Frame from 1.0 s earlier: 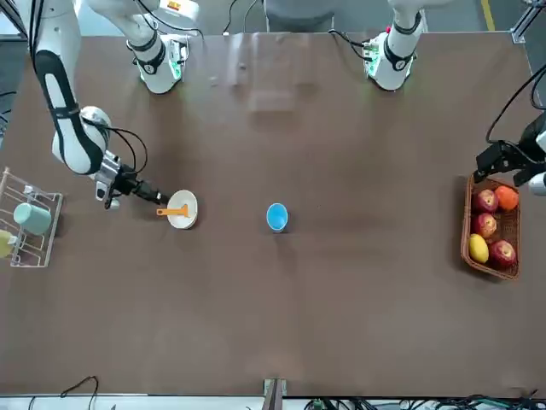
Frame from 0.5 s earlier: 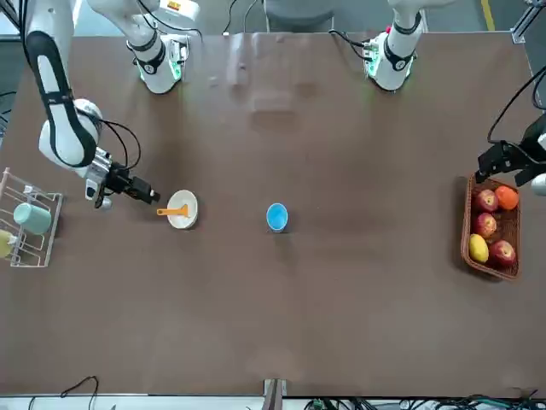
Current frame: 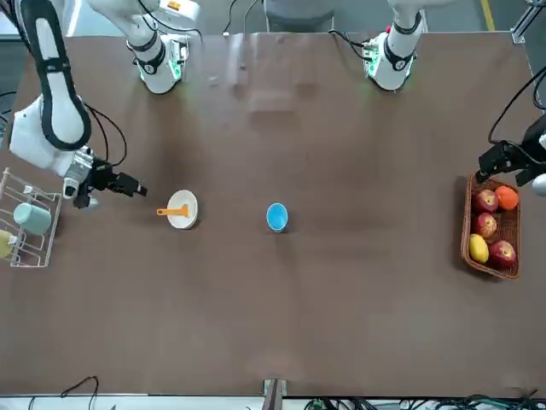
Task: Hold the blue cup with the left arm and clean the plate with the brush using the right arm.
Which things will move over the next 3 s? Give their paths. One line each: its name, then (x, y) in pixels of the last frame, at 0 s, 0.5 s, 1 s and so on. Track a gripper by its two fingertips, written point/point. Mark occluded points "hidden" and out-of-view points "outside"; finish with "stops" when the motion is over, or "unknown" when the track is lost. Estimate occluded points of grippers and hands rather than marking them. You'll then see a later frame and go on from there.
left gripper: (144, 196)/(147, 190) (133, 195)/(136, 188) (109, 194)/(112, 187) (84, 187)/(88, 179) (64, 178)/(67, 170) (55, 172)/(59, 163) (50, 163)/(54, 155)

